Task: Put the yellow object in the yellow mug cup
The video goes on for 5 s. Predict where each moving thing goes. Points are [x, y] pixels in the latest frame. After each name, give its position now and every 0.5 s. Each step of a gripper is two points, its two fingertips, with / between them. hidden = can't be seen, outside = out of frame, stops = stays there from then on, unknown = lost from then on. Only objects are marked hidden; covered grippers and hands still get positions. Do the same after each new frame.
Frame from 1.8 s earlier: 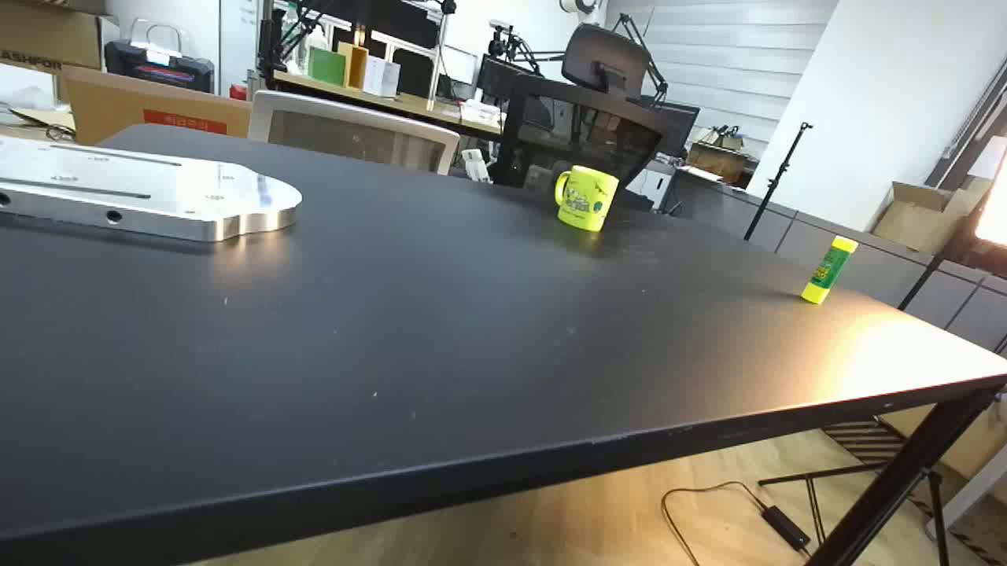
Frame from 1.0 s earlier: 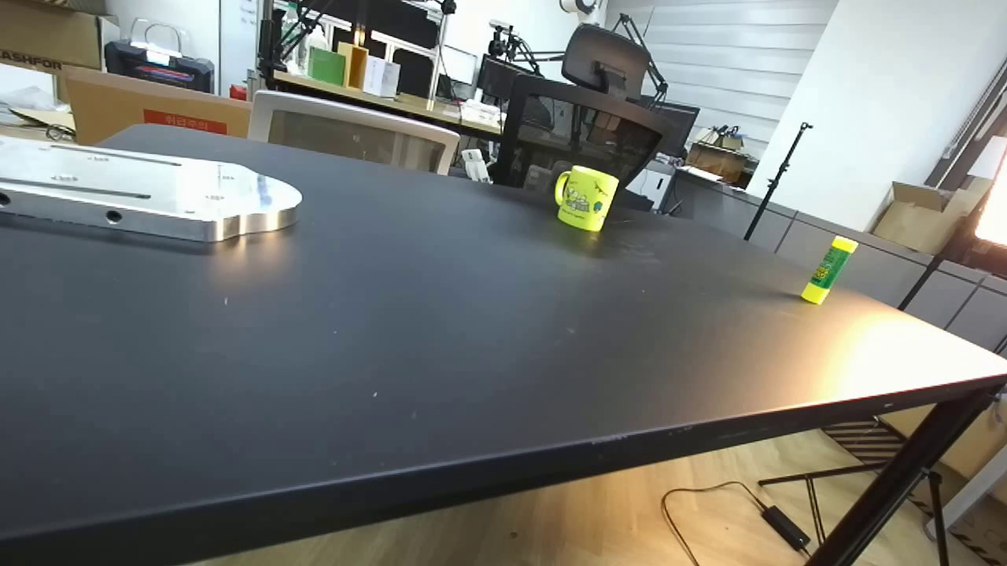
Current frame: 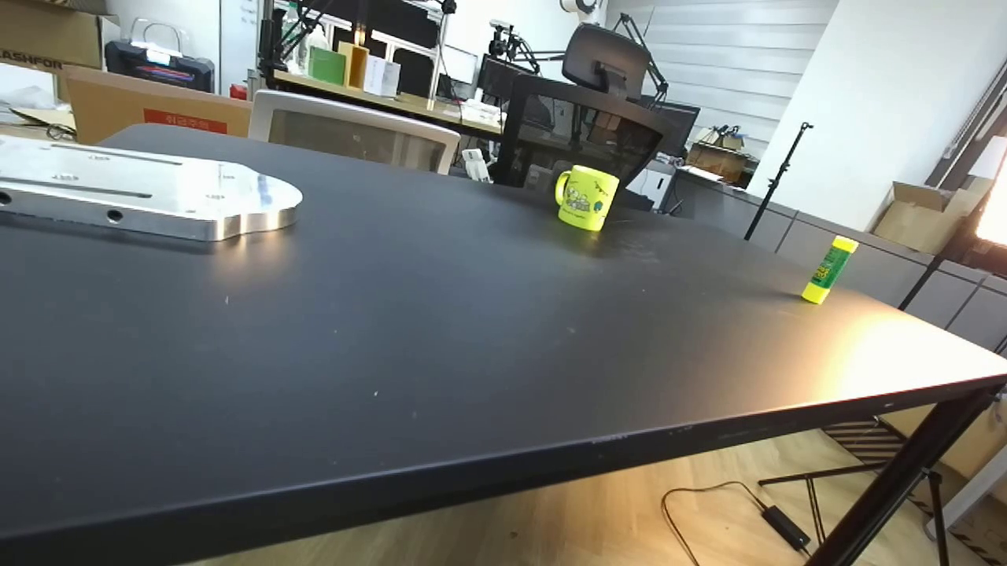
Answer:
gripper: outside [965, 22]/[925, 2] outside/[955, 29] [1005, 48]/[953, 34] [986, 63]/[934, 50] [914, 124]/[864, 116] [898, 179]/[847, 168] [903, 195]/[851, 182] [899, 222]/[846, 208] [903, 233]/[848, 219] [894, 233]/[840, 216]

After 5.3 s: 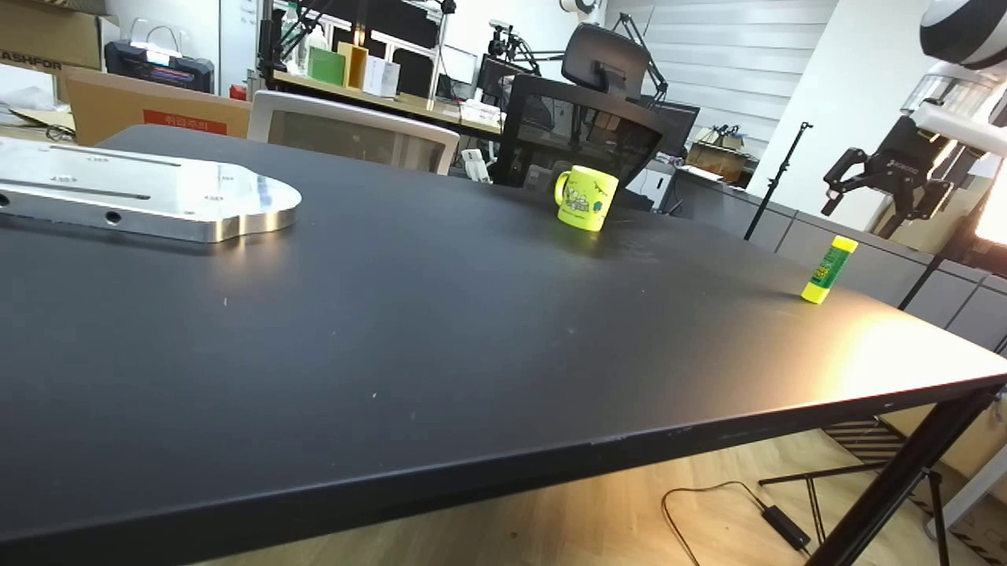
yellow and green glue stick: [829, 270] [829, 270] [829, 270] [829, 269] [836, 262] [863, 238] [884, 227] [880, 228] [836, 190] [782, 143] [717, 118]
gripper: [880, 236]/[827, 216] [871, 247]/[819, 227] [865, 265]/[815, 246] [846, 269]/[823, 260] [844, 262]/[825, 256] [872, 232]/[853, 229] [895, 219]/[876, 217] [892, 220]/[873, 217] [848, 185]/[830, 183] [794, 135]/[778, 133] [726, 111]/[711, 108]

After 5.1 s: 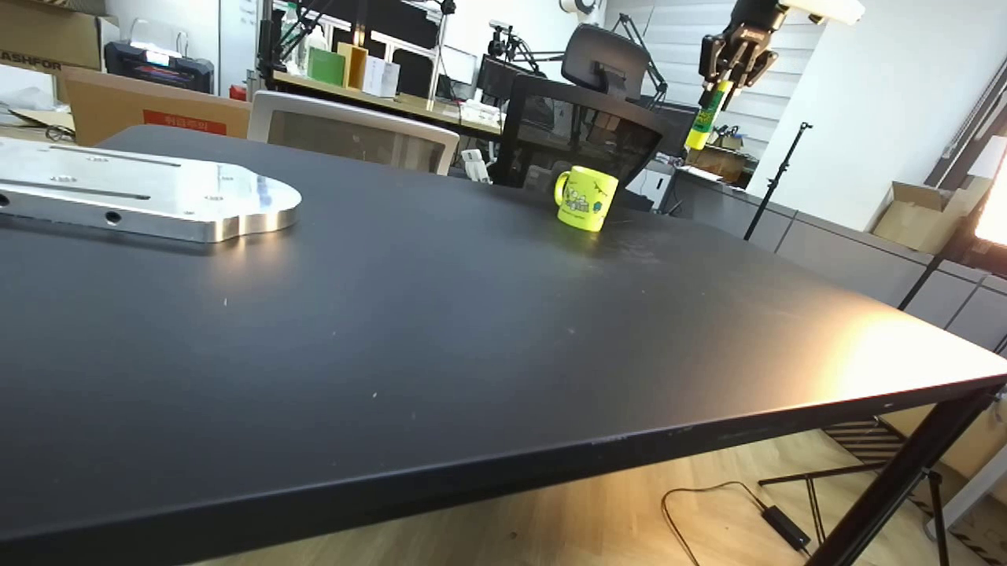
yellow and green glue stick: [708, 115] [668, 102] [644, 103] [631, 107] [625, 110] [620, 113] [613, 123] [607, 140] [602, 156] [599, 172] [596, 188]
gripper: [718, 108]/[704, 105] [678, 95]/[665, 92] [648, 95]/[635, 91] [640, 101]/[627, 96] [641, 100]/[627, 96] [632, 103]/[619, 98] [622, 118]/[608, 113] [615, 135]/[602, 131] [612, 147]/[599, 143] [608, 170]/[595, 167] [605, 185]/[591, 182]

